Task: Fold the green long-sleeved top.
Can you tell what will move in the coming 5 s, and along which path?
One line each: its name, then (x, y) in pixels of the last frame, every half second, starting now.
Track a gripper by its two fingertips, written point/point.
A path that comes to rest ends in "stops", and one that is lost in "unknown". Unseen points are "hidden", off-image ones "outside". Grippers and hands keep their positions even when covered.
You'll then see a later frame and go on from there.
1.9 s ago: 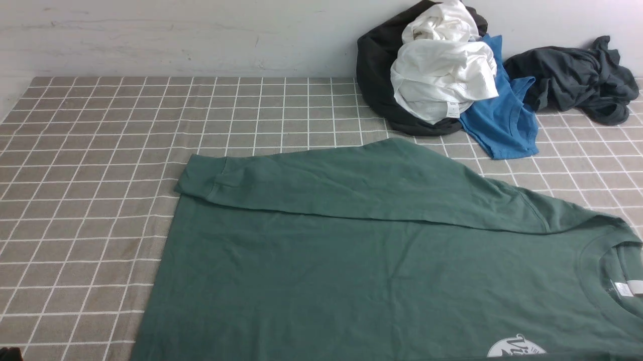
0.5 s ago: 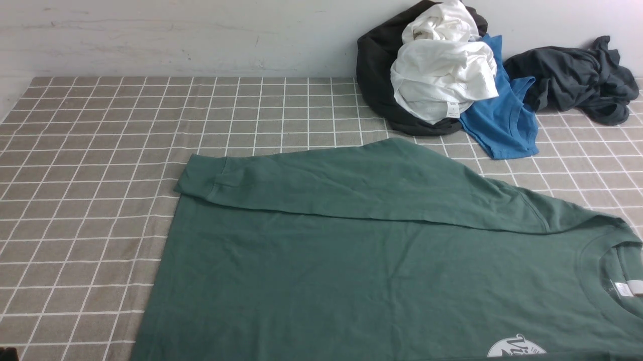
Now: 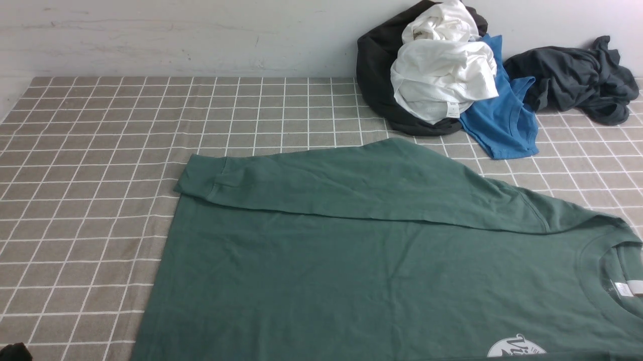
robot's left gripper: (17, 359)/(17, 359) (62, 344)/(62, 344) (28, 305)/(29, 305) (32, 282)/(33, 282) (140, 347)/(148, 357) outside outside outside (221, 235)/(222, 237) (204, 239)/(211, 245) (177, 174)/(212, 187)
robot's right gripper: outside outside outside outside outside outside outside outside outside outside (538, 243)/(539, 242)

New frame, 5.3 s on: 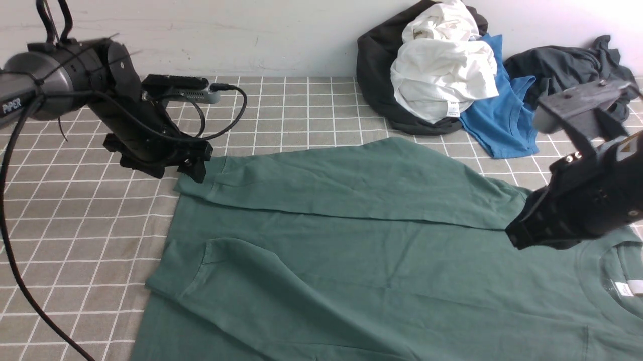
robot's left gripper: (169, 173)/(203, 177) (183, 184)/(208, 186) (192, 182)/(194, 182) (186, 183)/(198, 183) (187, 184)/(193, 184) (161, 178)/(163, 178) (118, 345)/(121, 345) outside outside outside outside
robot's right gripper: (515, 232)/(515, 232) (505, 254)/(506, 254) (505, 254)/(505, 254) (505, 254)/(505, 254) (505, 254)/(505, 254) (516, 246)/(516, 246) (528, 242)/(529, 242) outside outside outside outside

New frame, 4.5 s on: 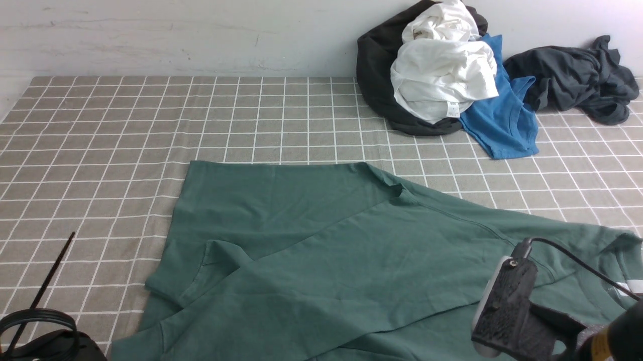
green long-sleeved top: (370, 281) (370, 281) (369, 281) (363, 284) (357, 287) (357, 282) (353, 261) (345, 236) (345, 227) stops
robot's left gripper: outside outside outside outside outside outside (127, 252)/(128, 254) (173, 161)/(174, 162) (176, 162)/(181, 168) (170, 163)/(195, 176) (217, 176)/(217, 176)
robot's right gripper: outside outside outside outside outside outside (491, 238)/(491, 236) (453, 165)/(454, 163) (439, 174)/(442, 169) (419, 181)/(435, 169) (380, 173)/(398, 168)

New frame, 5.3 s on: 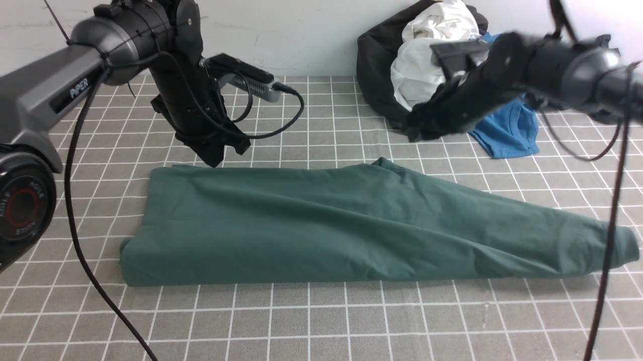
green long-sleeved top: (346, 228) (346, 228) (347, 230) (347, 230) (347, 230) (375, 227) (398, 221) (356, 224) (337, 232) (334, 235) (326, 241)
robot's left gripper: (216, 164)/(216, 164) (191, 211)/(191, 211) (182, 279)/(182, 279) (181, 277)/(181, 277) (178, 277)/(179, 277) (175, 257)/(175, 257) (132, 157)/(132, 157) (83, 137)/(83, 137) (63, 156)/(63, 156) (63, 186)/(63, 186) (58, 187)/(58, 187)
robot's right gripper: (409, 138)/(428, 134) (526, 192)/(548, 186) (550, 256)/(574, 253) (592, 225)/(625, 224) (570, 253)/(612, 254) (594, 231)/(600, 230) (624, 115)/(632, 113) (357, 126)/(362, 125) (268, 187)/(280, 185) (302, 203)/(336, 187) (269, 261)/(297, 247)

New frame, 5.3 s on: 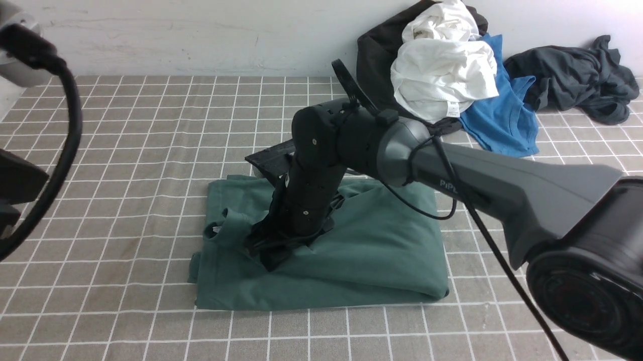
robot's left gripper: (30, 185)/(30, 185) outside outside outside stops
robot's right gripper: (265, 267)/(292, 250) (279, 198)/(307, 179) (296, 233)/(307, 227) (296, 245)/(303, 241) (231, 265)/(245, 255) (222, 174)/(238, 163) (389, 205)/(389, 204) (619, 213)/(619, 213) outside outside outside

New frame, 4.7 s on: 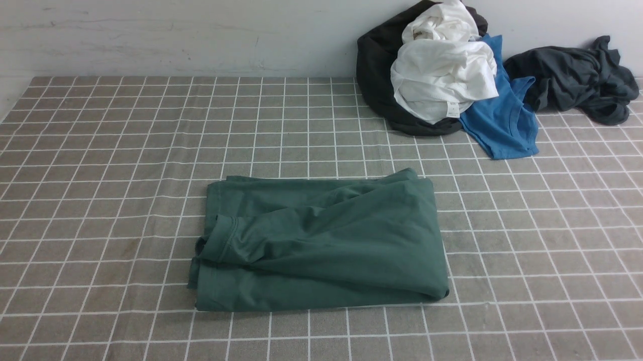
robot's left gripper: outside outside outside outside outside outside outside outside outside stops

